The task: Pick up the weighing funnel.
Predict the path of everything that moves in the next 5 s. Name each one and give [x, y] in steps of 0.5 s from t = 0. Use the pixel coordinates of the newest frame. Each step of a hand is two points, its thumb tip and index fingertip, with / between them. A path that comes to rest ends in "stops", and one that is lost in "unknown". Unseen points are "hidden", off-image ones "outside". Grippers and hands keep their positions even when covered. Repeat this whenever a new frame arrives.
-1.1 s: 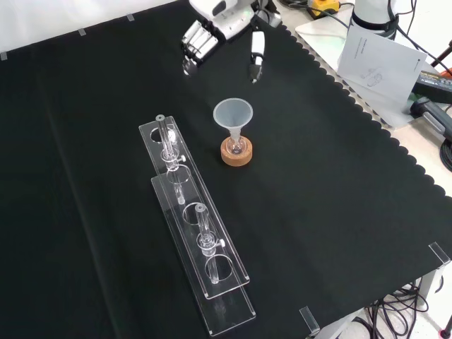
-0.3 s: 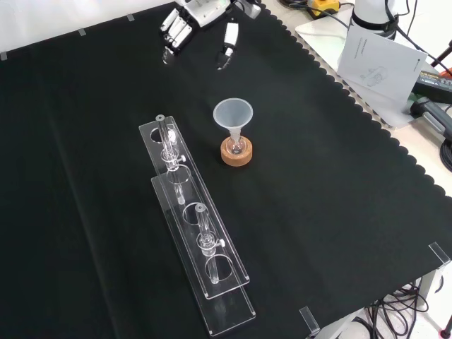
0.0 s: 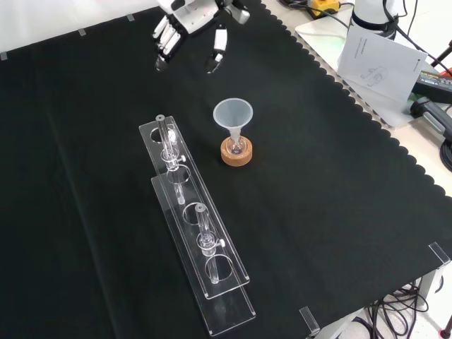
white five-fingered robot hand: [209, 72]/[160, 69] [199, 90]/[151, 90] [196, 107]/[151, 110] [192, 119]/[150, 123] [193, 128]/[151, 131] [192, 131]/[153, 135] [189, 133]/[150, 135] [188, 134]/[150, 137] [187, 135]/[153, 138] [186, 137]/[156, 139] [186, 138]/[158, 140]

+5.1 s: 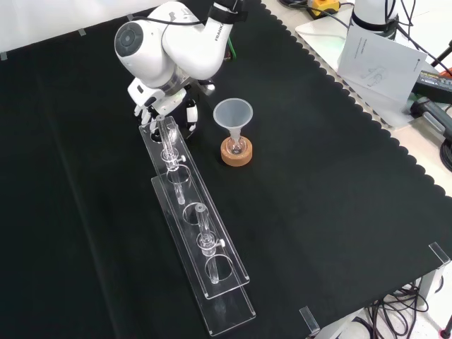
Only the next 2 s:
clear glass weighing funnel: [172, 136] [173, 133] [172, 125] [171, 113] [168, 102]
white five-fingered robot hand: [186, 138]/[159, 140] [186, 136]/[160, 136] [186, 128]/[160, 126] [184, 116]/[159, 111] [180, 105]/[156, 99]

